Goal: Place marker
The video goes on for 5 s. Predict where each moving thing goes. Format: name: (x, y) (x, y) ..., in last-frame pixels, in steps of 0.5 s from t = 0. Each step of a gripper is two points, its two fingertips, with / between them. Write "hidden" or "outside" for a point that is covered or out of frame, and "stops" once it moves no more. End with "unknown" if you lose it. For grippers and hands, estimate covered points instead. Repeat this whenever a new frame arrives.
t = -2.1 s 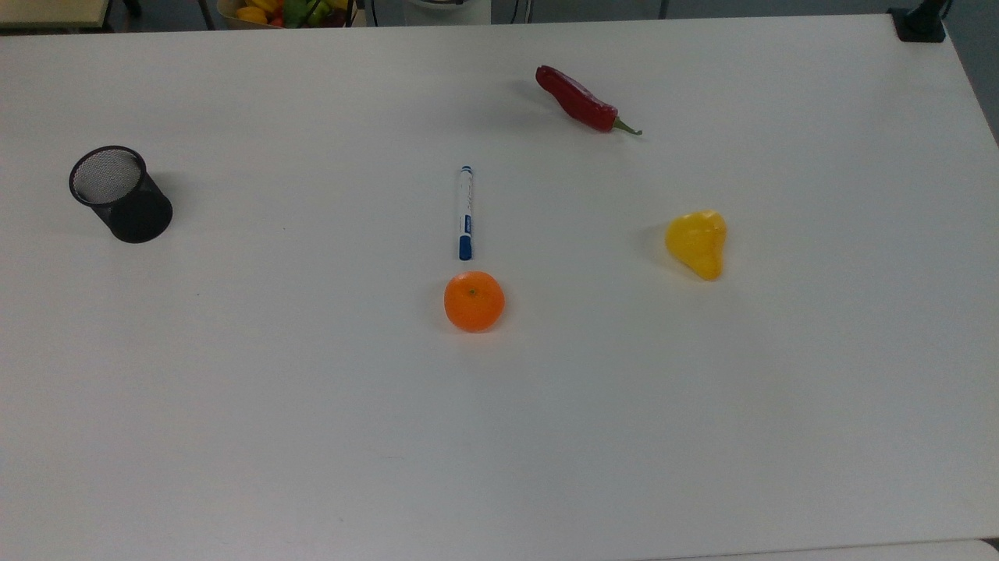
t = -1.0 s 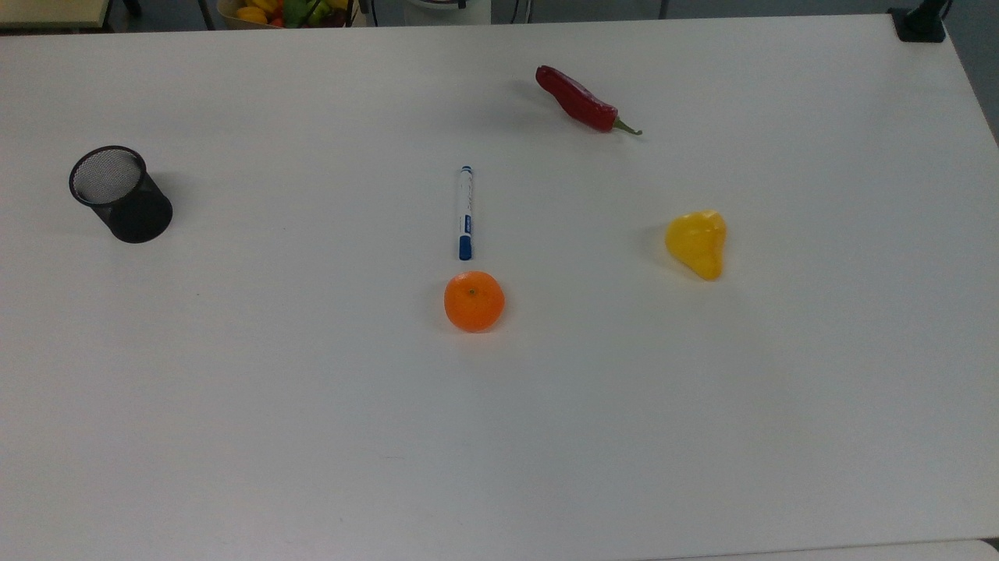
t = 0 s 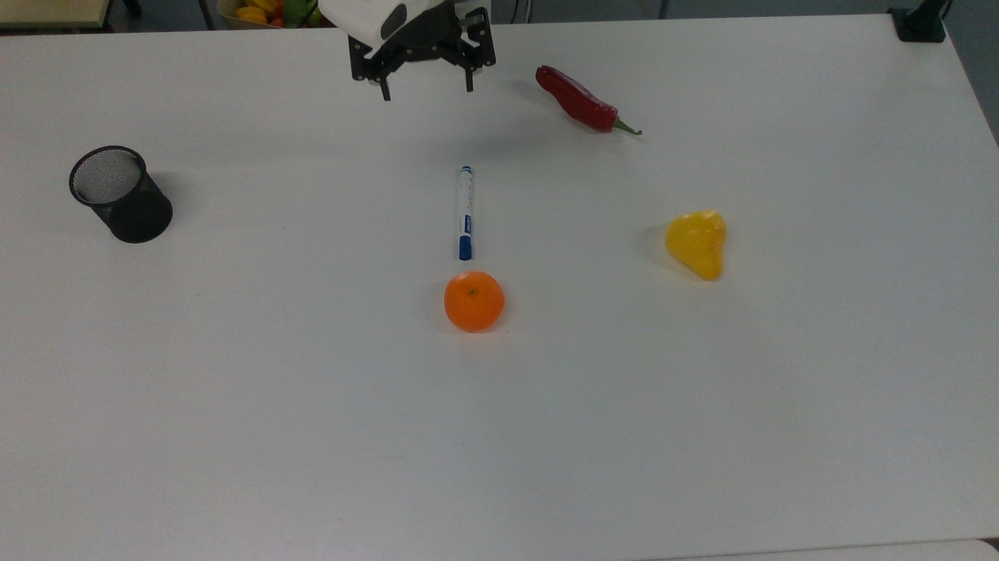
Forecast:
white marker with blue cap: (465, 214) (465, 214) (465, 214) (465, 214) (464, 214) (461, 214) (449, 198) (425, 158) (389, 104) (295, 72) (161, 72)
gripper: (390, 97)/(466, 89) (399, 160)/(470, 152) (415, 194)/(480, 187) (428, 215)/(484, 211) (447, 225)/(481, 222) (460, 226)/(470, 226) (453, 218)/(464, 218) (419, 170)/(432, 170) (397, 121)/(410, 121) (292, 74)/(306, 75) (144, 77)/(158, 80)

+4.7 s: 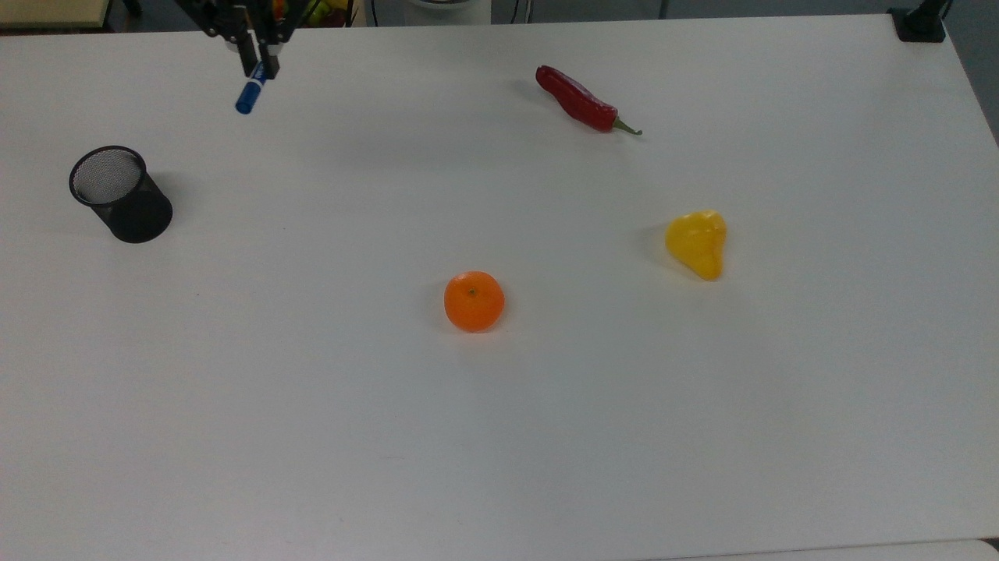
white marker with blue cap: (258, 64) (116, 76) (46, 100) (38, 153) (62, 167) (85, 182) (97, 187) (106, 190) stops
gripper: (256, 77)/(270, 78) (97, 83)/(112, 87) (32, 102)/(45, 108) (25, 155)/(38, 161) (55, 174)/(67, 180) (69, 186)/(82, 192) (53, 176)/(91, 194) (11, 138)/(80, 174) (13, 73)/(85, 106) outside/(184, 18) outside

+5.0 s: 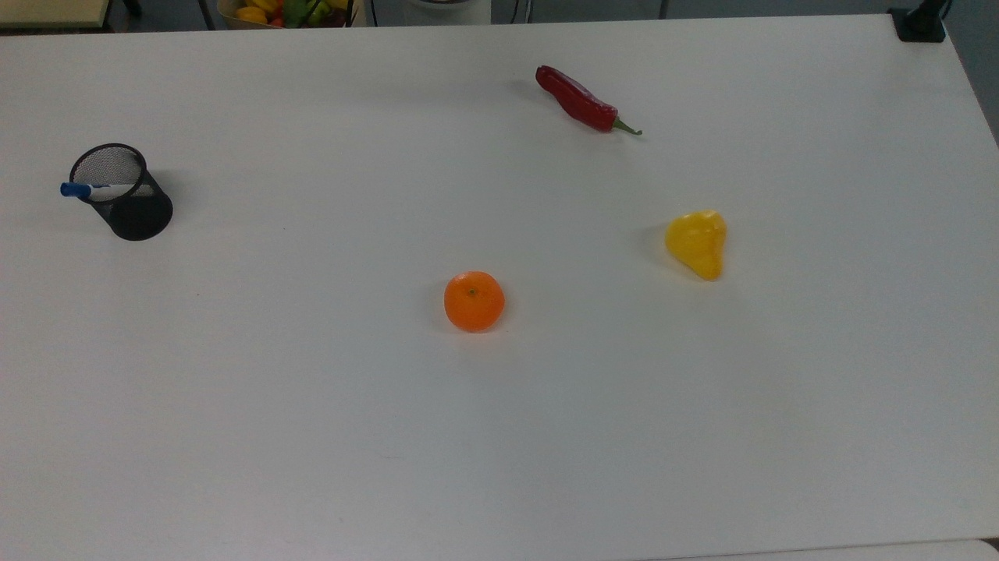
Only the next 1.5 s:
gripper: outside outside (349, 11)/(437, 4) (330, 21)/(419, 12)

